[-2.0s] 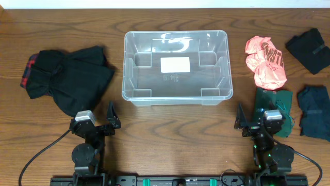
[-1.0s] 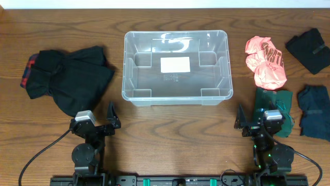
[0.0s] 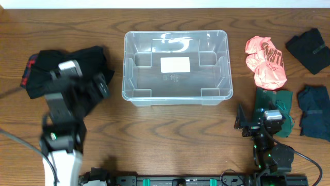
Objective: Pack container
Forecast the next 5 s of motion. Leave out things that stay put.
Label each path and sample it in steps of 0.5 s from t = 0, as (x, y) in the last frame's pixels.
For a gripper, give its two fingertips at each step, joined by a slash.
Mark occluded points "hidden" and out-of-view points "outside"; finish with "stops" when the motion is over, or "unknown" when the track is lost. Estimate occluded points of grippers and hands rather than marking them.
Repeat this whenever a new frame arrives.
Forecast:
large black garment: (70, 79) (70, 79) (70, 79) (70, 79) (71, 78) (73, 73) (75, 69) (81, 54) (120, 46) (148, 43) (157, 49)
robot's left gripper: (72, 77)/(100, 69) (43, 80)/(63, 62) (43, 93)/(50, 72) (51, 98)/(56, 77) (52, 90)/(59, 71) (57, 85)/(63, 72) (59, 70)/(59, 69) (43, 49)/(44, 48) (92, 38)/(92, 37) (146, 47)/(147, 46) (154, 54)/(155, 53)

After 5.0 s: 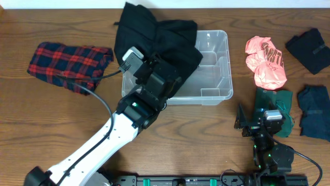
large black garment: (157, 49) (165, 56) (175, 62) (175, 69) stops
robot's left gripper: (154, 54)/(155, 53) (161, 56)/(162, 55) (168, 61)/(171, 54) (167, 63)/(175, 47) (148, 57)/(173, 54) (91, 58)/(118, 49) (58, 69)/(79, 53) (60, 84)/(72, 65) (62, 91)/(70, 71) (67, 92)/(74, 73) (68, 77)/(72, 63)

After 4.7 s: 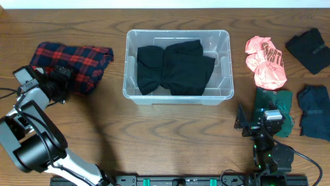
red and navy plaid garment: (70, 67) (76, 59) (82, 52) (97, 46) (119, 35) (157, 48) (163, 51) (164, 59) (164, 63) stops
robot's left gripper: (66, 87)/(72, 68) (72, 71)/(74, 67) (73, 56)/(74, 55) (57, 32)/(58, 31) (116, 35)/(117, 34) (161, 47)/(162, 45) (169, 47)/(170, 45) (172, 43)/(182, 25) (165, 52)/(191, 51) (167, 58)/(191, 69) (168, 55)/(191, 68)

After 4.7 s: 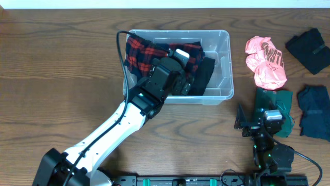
red and navy plaid garment: (164, 64) (164, 64) (164, 64) (164, 64) (164, 64) (164, 63) (168, 63) (170, 66) stops
robot's left gripper: (167, 60)/(191, 73) (166, 44)/(192, 59) (169, 55)/(191, 69) (175, 62)/(195, 77) (184, 68)/(189, 73) (189, 67)/(189, 67) (199, 56)/(200, 57) (179, 46)/(204, 55) (80, 41)/(110, 36) (39, 58)/(68, 44) (49, 56)/(75, 45)

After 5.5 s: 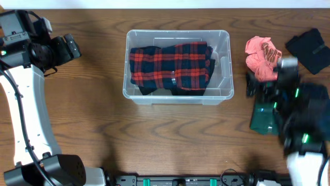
pink printed shirt: (266, 62) (266, 62) (266, 62) (266, 62) (266, 62) (266, 60) (283, 47) (239, 30) (174, 28) (144, 39) (142, 44)
robot's right gripper: (248, 71)/(278, 67) (248, 52)/(274, 52) (283, 60)/(303, 68) (272, 72)/(289, 79) (273, 74)/(282, 78) (277, 73)/(277, 73) (290, 51)/(290, 51) (246, 31)/(246, 31) (171, 33)/(171, 33) (141, 45)/(141, 45) (132, 54)/(146, 50)

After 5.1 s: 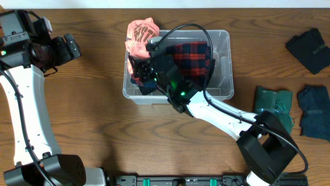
pink printed shirt: (143, 45) (146, 50) stops
small black taped garment: (309, 50) (309, 50) (309, 50) (309, 50) hidden (309, 50) (309, 50) (309, 50) (309, 50) (309, 49) (309, 42)
robot's right gripper: (131, 57)/(148, 52) (150, 48)/(151, 48) (149, 62)/(149, 62) (155, 56)/(157, 55) (247, 21)/(274, 26) (307, 37)/(328, 52) (323, 53)/outside (322, 57)/outside (316, 62)/(328, 73) (319, 63)/(319, 63) (329, 42)/(329, 43)

